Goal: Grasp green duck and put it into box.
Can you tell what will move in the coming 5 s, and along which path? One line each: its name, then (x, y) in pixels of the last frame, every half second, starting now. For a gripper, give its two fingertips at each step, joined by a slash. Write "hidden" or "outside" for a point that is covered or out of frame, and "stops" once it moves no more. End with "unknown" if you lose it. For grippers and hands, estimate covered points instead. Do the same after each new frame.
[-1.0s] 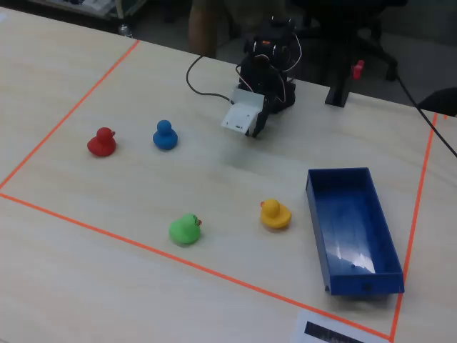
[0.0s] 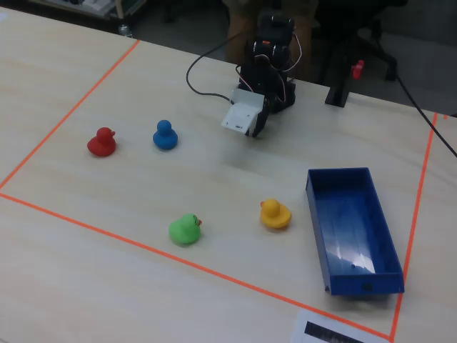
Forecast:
green duck: (186, 229) (186, 229) (186, 229) (186, 229) (186, 229) (186, 229) (186, 229) (186, 229) (183, 228) (234, 210) (320, 180)
gripper: (249, 137)/(251, 137) (249, 137)/(251, 138) (248, 136)/(248, 137) (228, 125)/(244, 131) (184, 143)/(207, 152) (196, 191)/(220, 199) (185, 217)/(209, 226) (168, 215)/(189, 226) (176, 223)/(192, 232) (180, 214)/(184, 217) (317, 178)/(323, 179)

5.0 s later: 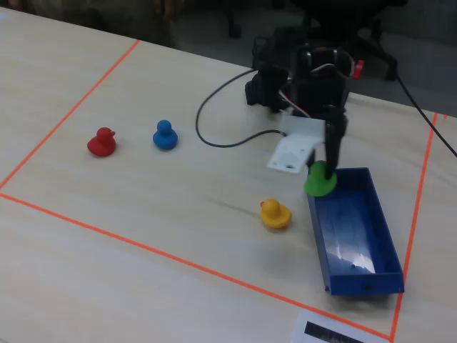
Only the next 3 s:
green duck: (320, 180) (349, 194) (344, 203) (349, 208) stops
gripper: (317, 178)/(323, 179) (346, 195)/(351, 197) (326, 201)/(353, 211) (241, 123)/(241, 123) (224, 125)/(224, 125) (234, 140)/(234, 140) (241, 134)/(241, 134)

